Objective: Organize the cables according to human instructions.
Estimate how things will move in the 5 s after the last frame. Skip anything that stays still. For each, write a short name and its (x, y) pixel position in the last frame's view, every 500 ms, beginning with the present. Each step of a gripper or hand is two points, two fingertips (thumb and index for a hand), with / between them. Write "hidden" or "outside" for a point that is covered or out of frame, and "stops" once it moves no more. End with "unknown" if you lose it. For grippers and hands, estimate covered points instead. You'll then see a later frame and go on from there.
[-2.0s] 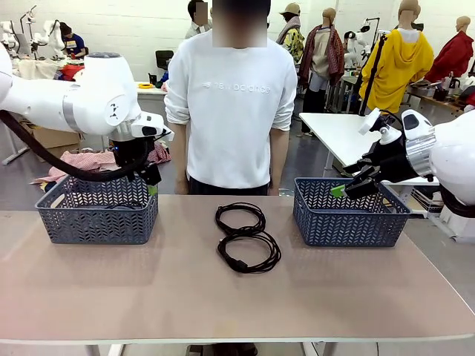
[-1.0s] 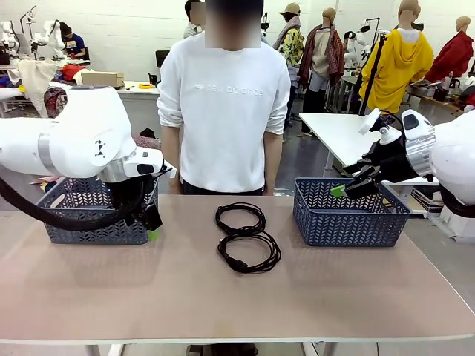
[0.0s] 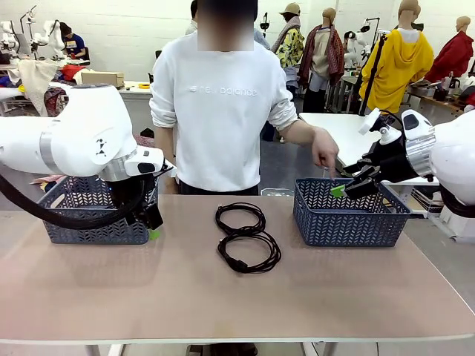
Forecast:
hand on the left: (175, 200)/(171, 208) (174, 200)/(170, 208) (173, 200)/(169, 208) (177, 200)/(173, 209) (182, 200)/(178, 209) (184, 200)/(180, 209) stops
hand on the right: (324, 165)/(333, 180) (330, 173)/(339, 185) (328, 174)/(337, 186) (330, 175)/(339, 188) (334, 176)/(344, 191) stops
robot's right gripper: (345, 172)/(334, 191) (345, 172)/(334, 191) (345, 172)/(334, 191) (329, 168)/(318, 183) (301, 168)/(289, 178) (265, 179)/(253, 190) (256, 191)/(245, 204) (258, 189)/(247, 202) (257, 190)/(247, 202) (250, 205)/(237, 219) (238, 232)/(222, 246)

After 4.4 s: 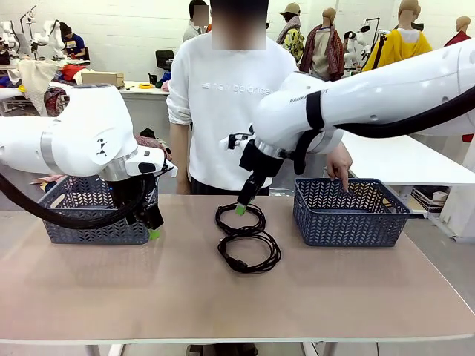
coiled black cable: (249, 252) (249, 252) (249, 252) (249, 252) (249, 252) (249, 252) (249, 252) (249, 250) (249, 248) (260, 237) (277, 211)
robot's right gripper: (252, 199)/(240, 213) (241, 227)/(225, 241) (236, 244)/(219, 258) (238, 251)/(218, 265) (239, 253)/(217, 266) (242, 252)/(219, 265) (237, 256)/(222, 264) (232, 261)/(228, 263) (232, 259)/(229, 261) (241, 252)/(238, 254) (263, 226)/(261, 227)

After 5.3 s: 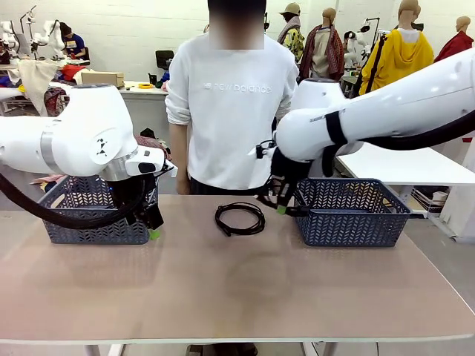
coiled black cable: (287, 195) (289, 185) (291, 174) (301, 163) (310, 164) (319, 168) (329, 173) (339, 178) (350, 183) (354, 195) (353, 210)
blue plastic basket: (350, 212) (357, 211) (364, 211) stops
robot's right gripper: (284, 210)/(283, 212) (310, 197)/(310, 199) (288, 190)/(288, 192) (300, 180)/(299, 182) (322, 187)/(322, 189) (325, 190)/(325, 192) (324, 190)/(324, 192) (338, 190)/(337, 192) (353, 194)/(353, 196) (357, 201)/(357, 206) (358, 193)/(357, 207)

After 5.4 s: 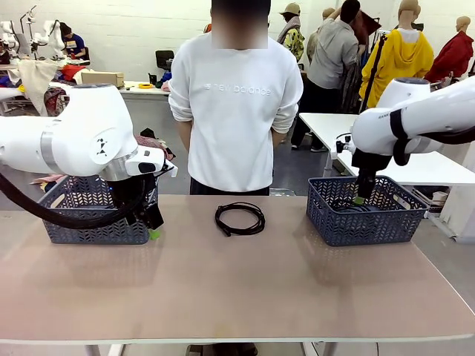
robot's right gripper: (360, 184)/(358, 202) (360, 184)/(358, 199) (355, 180)/(351, 194) (356, 182)/(352, 196) (356, 181)/(352, 196) (351, 188)/(343, 202) (337, 207)/(324, 225) (312, 216)/(299, 235) stops

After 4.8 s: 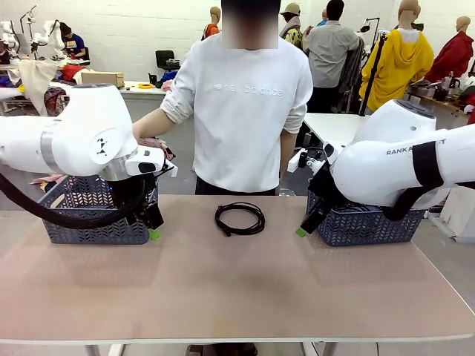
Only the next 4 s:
hand on the right: outside (278, 198)/(279, 206) (277, 199)/(278, 207) (273, 200)/(275, 208) (270, 200)/(272, 208) stops
robot's left gripper: (155, 237)/(134, 223) (155, 237)/(134, 223) (155, 237)/(134, 223) (166, 231)/(148, 216) (198, 225)/(178, 212) (216, 222)/(195, 210) (217, 222)/(196, 210) (216, 222)/(196, 210) (216, 220)/(203, 205)

